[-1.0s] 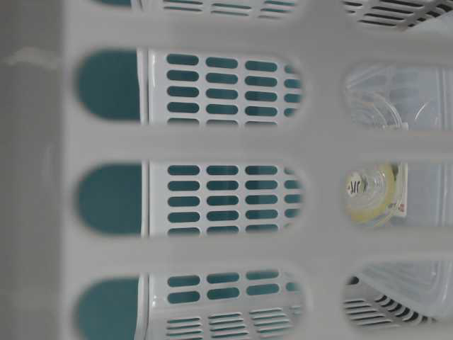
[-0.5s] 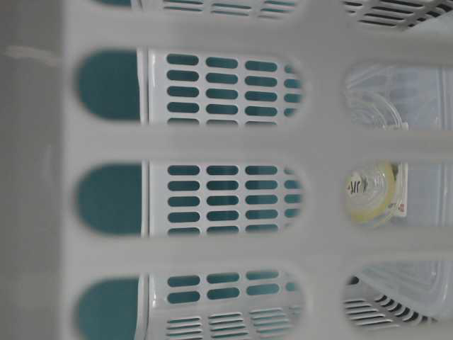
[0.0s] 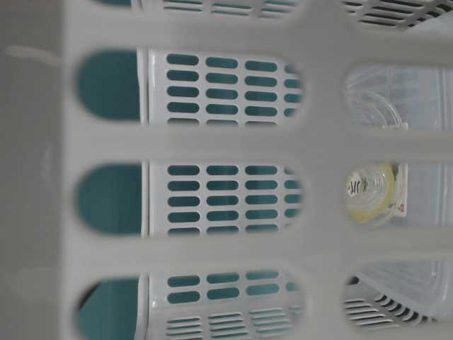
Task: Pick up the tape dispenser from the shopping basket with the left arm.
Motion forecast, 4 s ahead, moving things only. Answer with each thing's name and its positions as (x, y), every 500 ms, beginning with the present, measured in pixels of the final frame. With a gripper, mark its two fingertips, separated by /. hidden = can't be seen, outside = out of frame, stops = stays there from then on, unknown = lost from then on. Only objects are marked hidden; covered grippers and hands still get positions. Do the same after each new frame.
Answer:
clear tape dispenser with yellowish roll: (364, 160) (364, 160) (264, 157) (162, 153) (98, 151) hidden hidden (79, 154) (75, 153)
black robot gripper: (108, 265)/(101, 254) (213, 219)/(201, 203) (173, 206)/(163, 195) (130, 193)/(122, 186) (92, 186)/(85, 182) (59, 187)/(54, 183) (34, 188)/(29, 184) (87, 188)/(80, 183) (84, 186)/(77, 182)

